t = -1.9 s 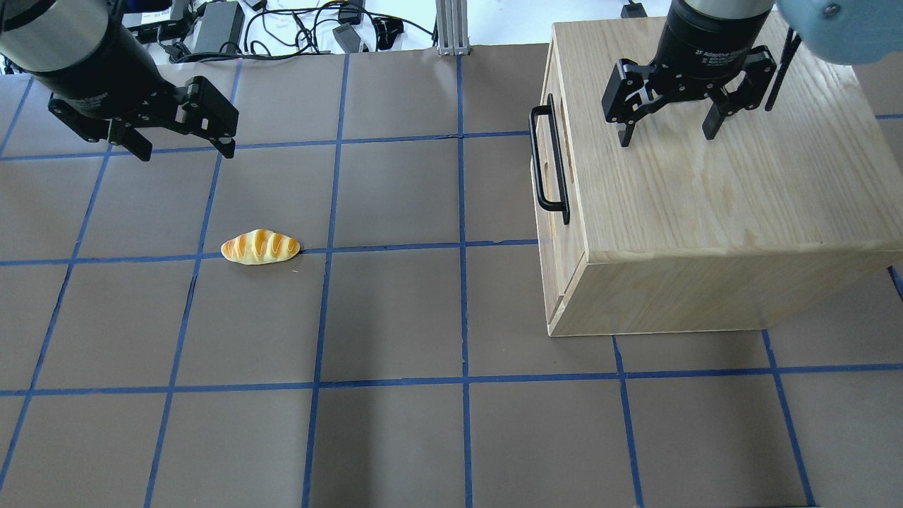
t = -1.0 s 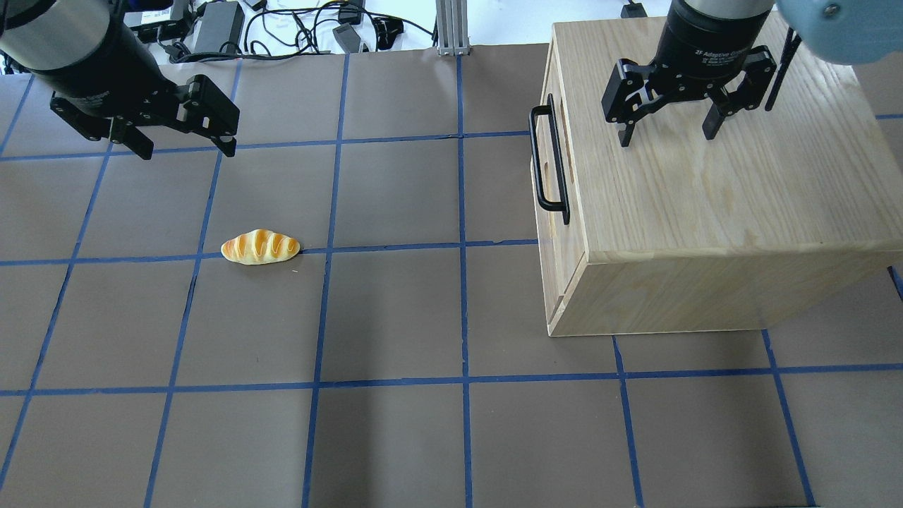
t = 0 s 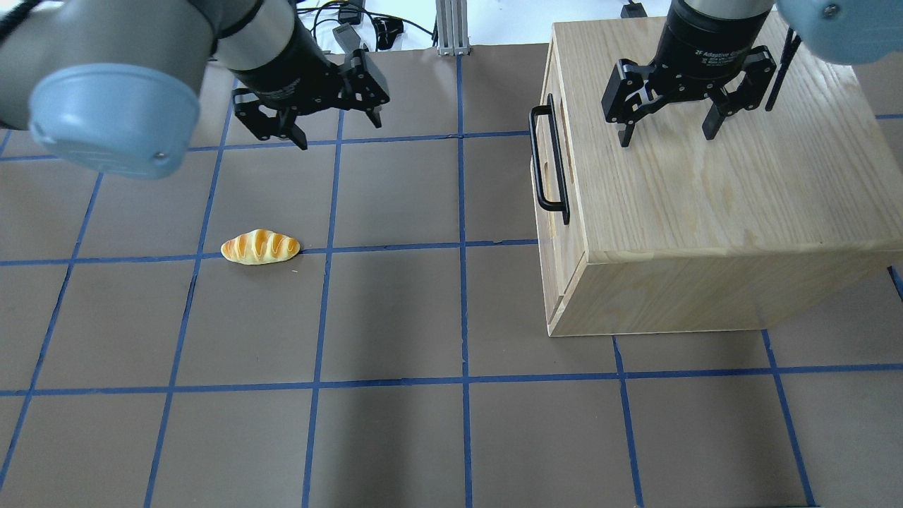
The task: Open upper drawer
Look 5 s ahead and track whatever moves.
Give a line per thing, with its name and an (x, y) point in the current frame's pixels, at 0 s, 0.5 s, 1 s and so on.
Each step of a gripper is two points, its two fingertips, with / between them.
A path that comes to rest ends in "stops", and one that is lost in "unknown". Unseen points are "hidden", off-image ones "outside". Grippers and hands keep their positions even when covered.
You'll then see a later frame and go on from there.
wooden drawer with black handle: (669, 164) (669, 164) (669, 164) (669, 164) (669, 164) (669, 164) (669, 164) (669, 164) (666, 164) (656, 164) (631, 165)
left gripper: (303, 147)/(378, 126) (418, 162)/(483, 128) (464, 175)/(525, 136) (490, 183)/(550, 143) (496, 183)/(557, 148) (493, 182)/(557, 152) (491, 185)/(556, 157) (487, 188)/(551, 161) (482, 190)/(546, 167) (470, 183)/(533, 168) (446, 183)/(508, 171)

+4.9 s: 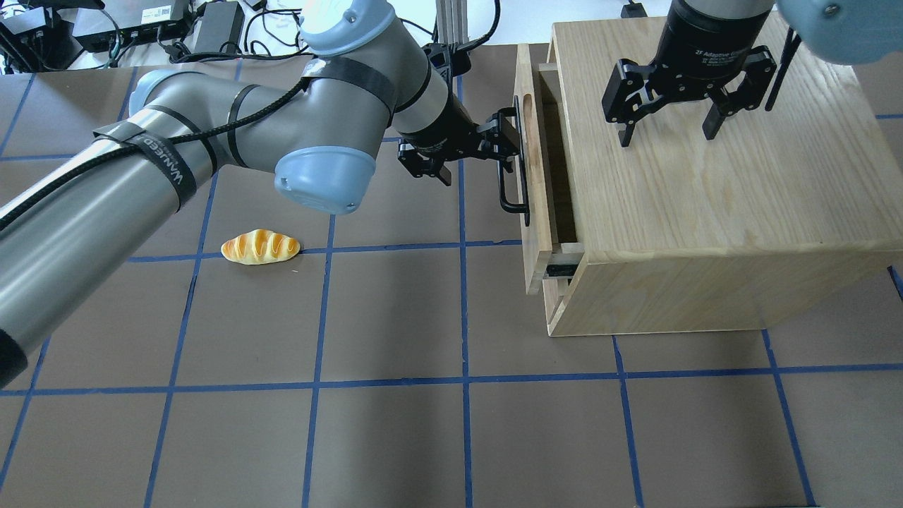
wooden drawer with black handle: (634, 165) (618, 165) (596, 166) (574, 167) (555, 168) (541, 168) (527, 169) (513, 170) (501, 171) stops
left gripper: (449, 183)/(511, 171) (434, 181)/(497, 171) (412, 179)/(473, 170) (389, 176)/(449, 168) (370, 170)/(428, 164) (360, 172)/(417, 167) (343, 167)/(401, 161) (324, 165)/(383, 157) (296, 160)/(358, 152) (205, 147)/(279, 140) (182, 153)/(261, 149)

